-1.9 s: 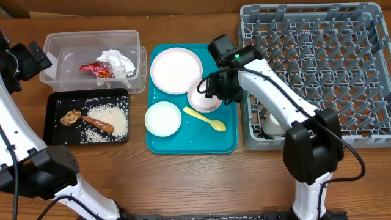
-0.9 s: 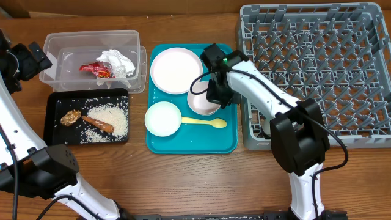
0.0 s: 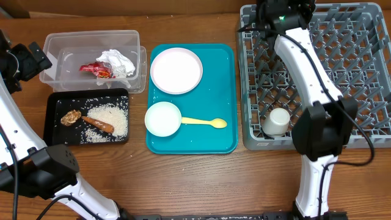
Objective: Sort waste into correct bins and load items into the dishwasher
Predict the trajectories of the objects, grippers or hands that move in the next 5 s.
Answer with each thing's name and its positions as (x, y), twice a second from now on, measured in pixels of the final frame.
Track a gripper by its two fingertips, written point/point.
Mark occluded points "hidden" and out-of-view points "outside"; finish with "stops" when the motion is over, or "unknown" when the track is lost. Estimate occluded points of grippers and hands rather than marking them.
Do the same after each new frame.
small pink bowl: hidden hidden (294, 3) (289, 7) (271, 18) hidden hidden (255, 23) (255, 23) (255, 23) hidden
white bowl: (163, 119) (163, 119) (163, 119) (163, 119) (163, 119) (163, 119) (163, 119) (164, 119) (165, 119) (192, 100) (290, 25)
robot's right gripper: (314, 3)/(314, 3) (303, 6)/(303, 6) (304, 14)/(304, 14) (300, 20)/(300, 20) (270, 32)/(285, 30) (245, 35)/(270, 29) (195, 86)/(212, 86) (182, 119)/(188, 119) (185, 118)/(185, 118) (204, 97)/(205, 97) (318, 29)/(318, 29)

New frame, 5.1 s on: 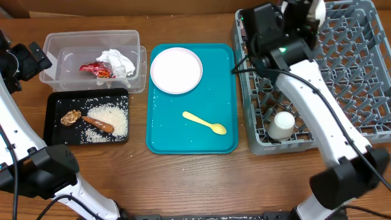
white bowl: (309, 10) (293, 39) (288, 47) (283, 55) (274, 70) stops
pink plate: (177, 70) (177, 70) (177, 70) (177, 70) (177, 70) (177, 70) (177, 70) (173, 84) (184, 79) (259, 36) (313, 22)
robot's right gripper: (317, 24)/(317, 24) (299, 39)/(299, 39) (299, 49)/(299, 49) (283, 57)/(286, 55) (258, 64)/(275, 52) (202, 102)/(221, 94) (185, 84)/(200, 87) (197, 89)/(199, 90) (209, 93)/(209, 93) (304, 25)/(304, 25) (341, 40)/(341, 40)

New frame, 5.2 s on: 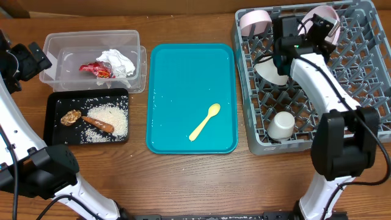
pink plate: (320, 28) (309, 37) (308, 38) stops
yellow spoon: (205, 121) (205, 121) (205, 119) (205, 117) (206, 118) (259, 96) (298, 89) (304, 100) stops
robot's right gripper: (335, 49)/(336, 49) (311, 35)/(340, 50) (206, 98)/(222, 103) (206, 110)/(219, 117) (211, 112)/(212, 112) (261, 67)/(262, 67) (319, 85)/(329, 97) (318, 75)/(350, 99) (346, 106)/(390, 123) (299, 117)/(326, 121) (302, 118)/(328, 126)

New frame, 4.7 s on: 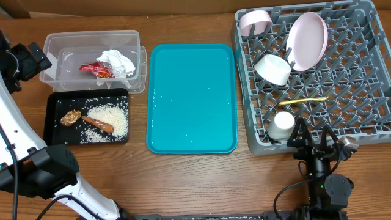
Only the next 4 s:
robot's left gripper: (19, 87)/(49, 66) (19, 87)/(49, 66) (25, 84)/(56, 63) (96, 127)/(135, 123) (89, 96)/(131, 103) (110, 126)/(143, 130) stops

